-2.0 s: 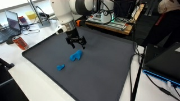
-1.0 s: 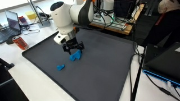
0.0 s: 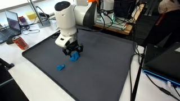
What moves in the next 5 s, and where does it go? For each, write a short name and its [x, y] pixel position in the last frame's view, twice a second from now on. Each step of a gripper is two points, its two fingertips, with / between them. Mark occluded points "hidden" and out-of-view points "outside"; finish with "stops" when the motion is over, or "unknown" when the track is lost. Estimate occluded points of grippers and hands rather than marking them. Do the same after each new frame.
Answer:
large blue dough lump: [75, 56] [76, 55] [77, 55] [78, 52] [79, 40] [80, 29] [74, 8] hidden [68, 8] [71, 27] [73, 41]
gripper: [71, 57]/[79, 55] [74, 56]/[76, 56] [77, 56]/[77, 55] [78, 51]/[78, 51] [81, 41]/[81, 41] [81, 27]/[81, 27] [74, 2]/[75, 2] outside outside outside [65, 13]/[74, 17]

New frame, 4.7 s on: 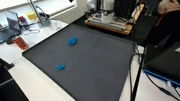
gripper: outside/[69, 2] [68, 19]/[76, 23] [69, 15]/[76, 21] [68, 16]/[75, 22] [68, 22]/[73, 26] [69, 25]/[74, 29] [65, 26]/[71, 29] [62, 27]/[68, 28] [65, 30]/[70, 31] [67, 33]/[73, 34] [67, 33]/[73, 34]

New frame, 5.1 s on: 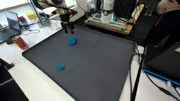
gripper: [67, 33]/[73, 34] [66, 32]/[72, 33] [68, 33]/[73, 34] [65, 32]/[71, 33] [63, 33]/[67, 35] [64, 33]/[67, 37] [72, 33]/[74, 39] [71, 30]/[72, 37] [70, 29]/[71, 37] [73, 31]/[74, 39] [77, 34]/[77, 42]

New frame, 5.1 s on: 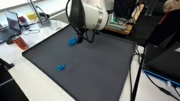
gripper: [78, 34]/[78, 43] [80, 35]/[79, 44] [82, 35]/[82, 43] [82, 32]/[83, 40] [80, 31]/[83, 38] [78, 30]/[82, 36] [76, 29]/[82, 34] [74, 29]/[81, 33] [72, 29]/[80, 31] [70, 29]/[78, 30] [65, 26]/[73, 29]

